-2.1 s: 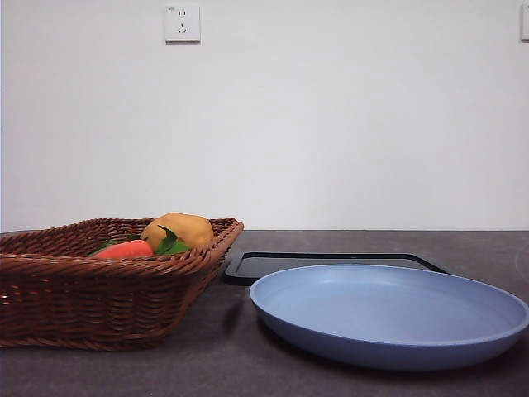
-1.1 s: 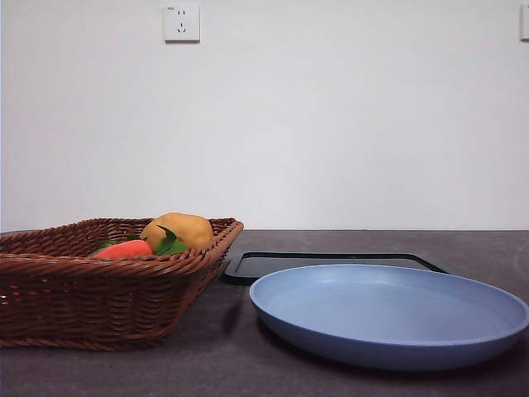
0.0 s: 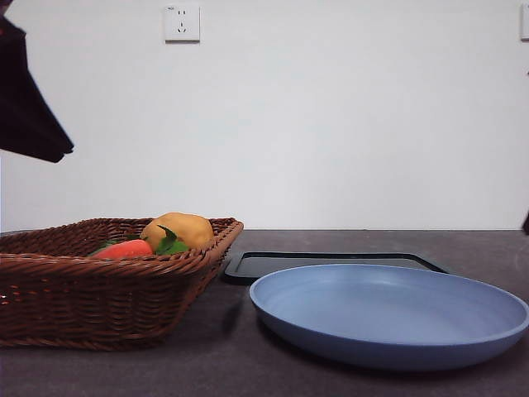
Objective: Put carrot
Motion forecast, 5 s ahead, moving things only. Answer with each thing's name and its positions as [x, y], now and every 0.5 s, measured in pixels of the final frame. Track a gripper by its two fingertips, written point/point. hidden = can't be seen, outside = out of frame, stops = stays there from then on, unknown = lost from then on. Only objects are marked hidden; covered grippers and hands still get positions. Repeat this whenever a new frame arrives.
blue plate: [390, 313] [390, 313] [396, 293] [406, 246] [406, 245] [404, 245] [400, 253] [401, 269] [385, 256] [352, 244] [346, 256]
carrot with green leaves: [106, 261] [106, 261] [106, 261] [106, 262] [102, 252] [149, 176] [319, 108] [346, 223] [359, 231] [359, 234] [354, 247]
left gripper: [71, 150]/[60, 160] [82, 139]/[52, 167] [100, 143]/[58, 173] [128, 230]/[88, 230] [141, 258]/[107, 250] [199, 173]/[166, 165] [373, 92]/[333, 99] [383, 176]/[340, 180] [347, 106]/[309, 122] outside outside
right gripper: [524, 231]/[527, 238] [472, 294]/[514, 308] [491, 285]/[507, 302] [508, 238]/[521, 255] [508, 237]/[521, 253] [505, 237]/[519, 253] [502, 242]/[517, 259] [507, 255]/[521, 272] [480, 249]/[493, 261] [423, 239]/[435, 243] [426, 213]/[436, 216]

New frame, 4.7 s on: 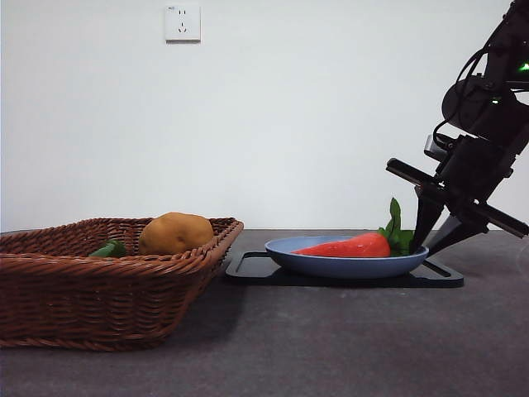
left gripper: outside outside [124, 0]/[108, 6] outside outside [28, 50]/[23, 57] outside outside outside outside outside
right gripper: [412, 252]/[425, 256] [439, 179]/[446, 181] [437, 83]/[442, 86] [458, 19]/[462, 22] [479, 29]/[483, 34] [485, 55]/[490, 62] stops

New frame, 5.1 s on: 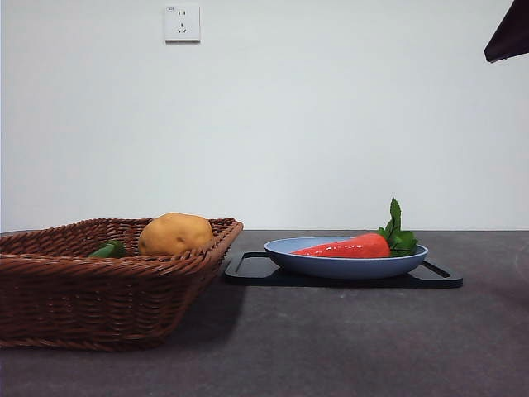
right gripper: [485, 55]/[490, 62] [514, 31]/[519, 39] outside outside outside outside outside outside outside outside outside

